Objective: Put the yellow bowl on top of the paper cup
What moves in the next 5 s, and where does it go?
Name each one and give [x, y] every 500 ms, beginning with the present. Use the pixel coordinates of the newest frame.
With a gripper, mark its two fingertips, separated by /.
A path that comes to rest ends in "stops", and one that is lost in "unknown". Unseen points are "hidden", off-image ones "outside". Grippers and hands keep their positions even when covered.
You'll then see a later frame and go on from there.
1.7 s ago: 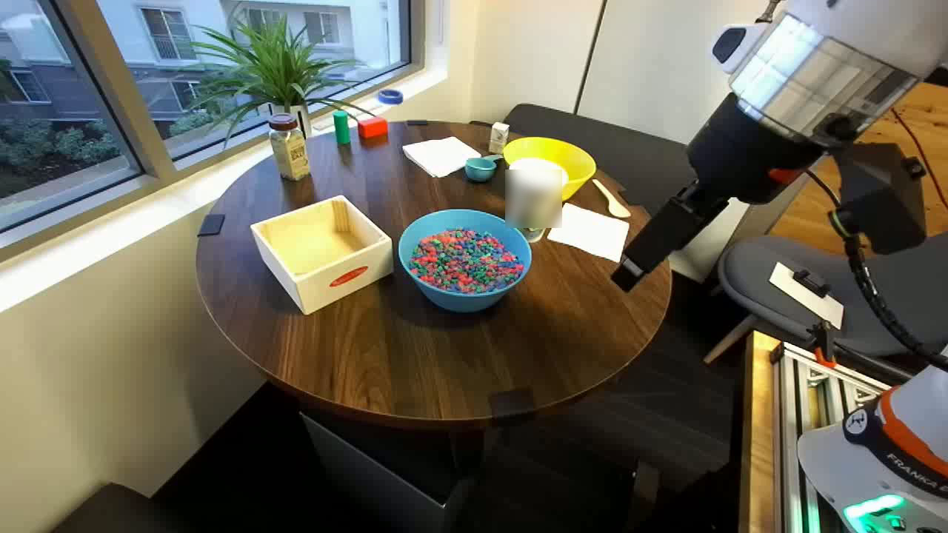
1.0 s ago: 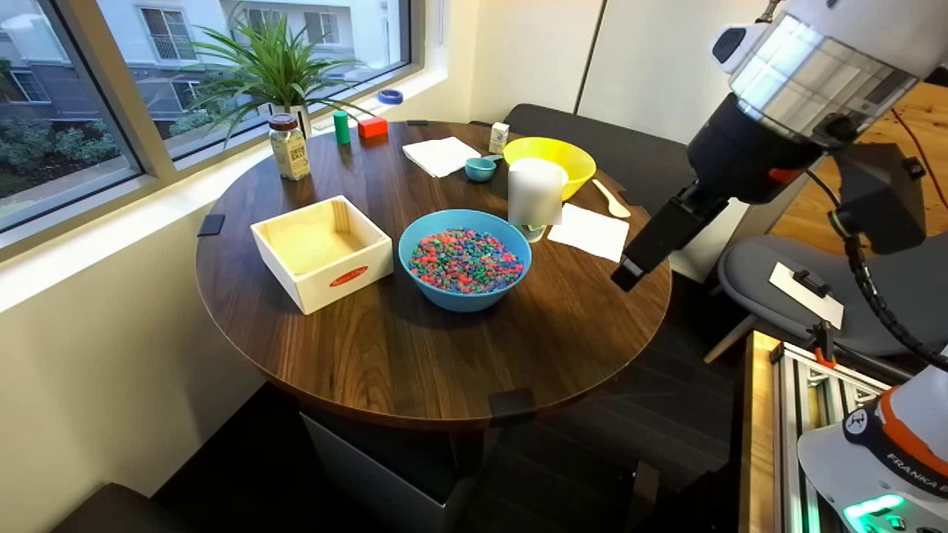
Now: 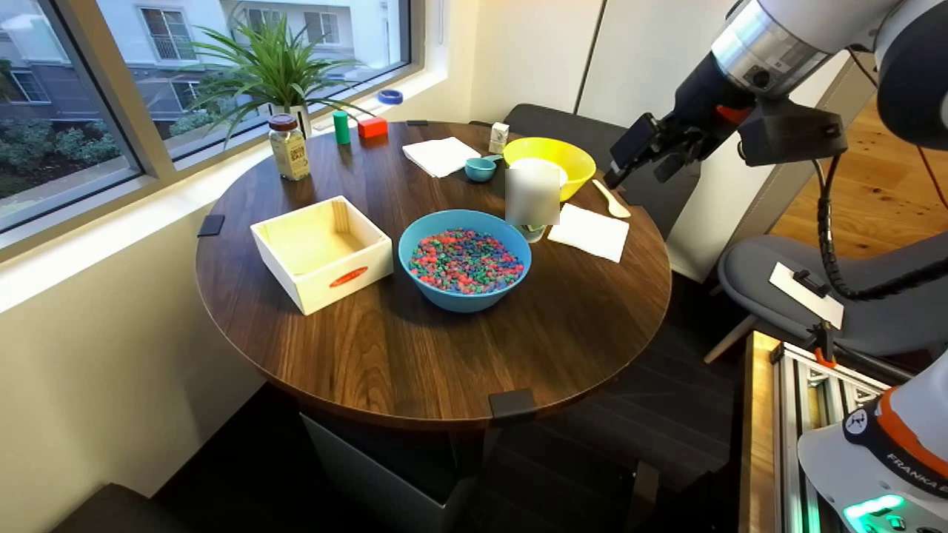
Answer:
yellow bowl: [550, 169] [550, 169] [550, 169] [550, 169] [550, 169] [550, 169] [550, 169] [547, 167] [542, 162] [540, 154] [542, 137]
gripper: [656, 177]/[610, 184] [664, 166]/[617, 172] [672, 151]/[627, 154] [644, 150]/[603, 151] [618, 151]/[578, 152] [607, 157]/[568, 159] [600, 165]/[565, 167] [587, 170]/[575, 170] [580, 159]/[575, 159] [579, 148]/[577, 148] [583, 131]/[580, 131]

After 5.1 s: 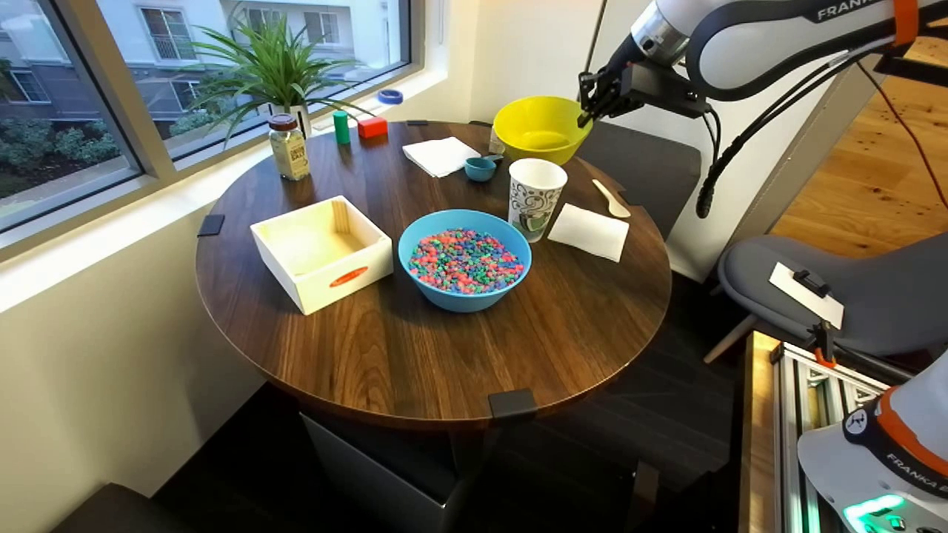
yellow bowl: [542, 130] [537, 92] [526, 80] [528, 99] [537, 112] [542, 128] [543, 135] [546, 140] [548, 146] stops
gripper: [583, 125]/[580, 124] [579, 92]/[576, 91] [570, 87]/[567, 85] [572, 105]/[570, 103] [581, 113]/[578, 112] [586, 129]/[584, 128] [587, 134]/[584, 133] [590, 140]/[588, 139] [591, 144]/[589, 142] stops

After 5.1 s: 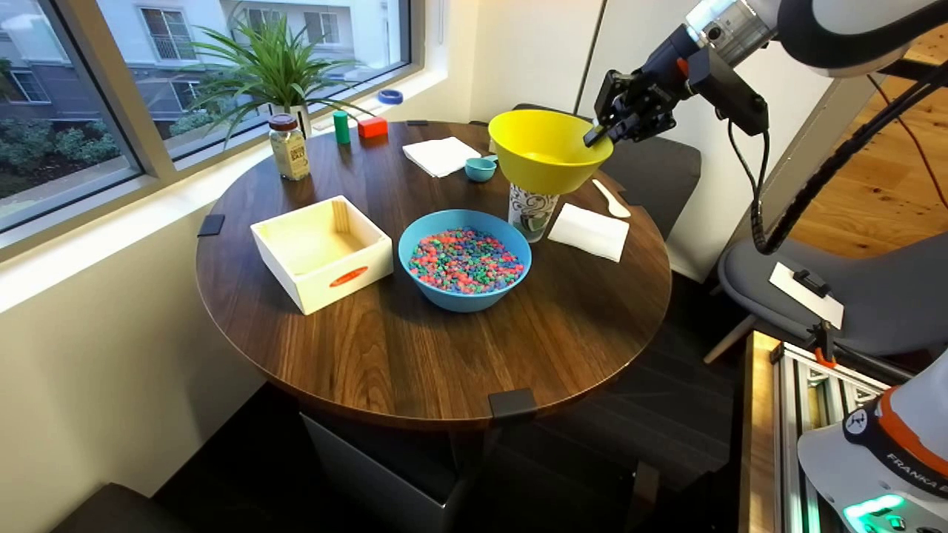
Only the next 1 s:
gripper: [598, 150]/[586, 144] [613, 150]/[579, 132] [631, 124]/[594, 99]

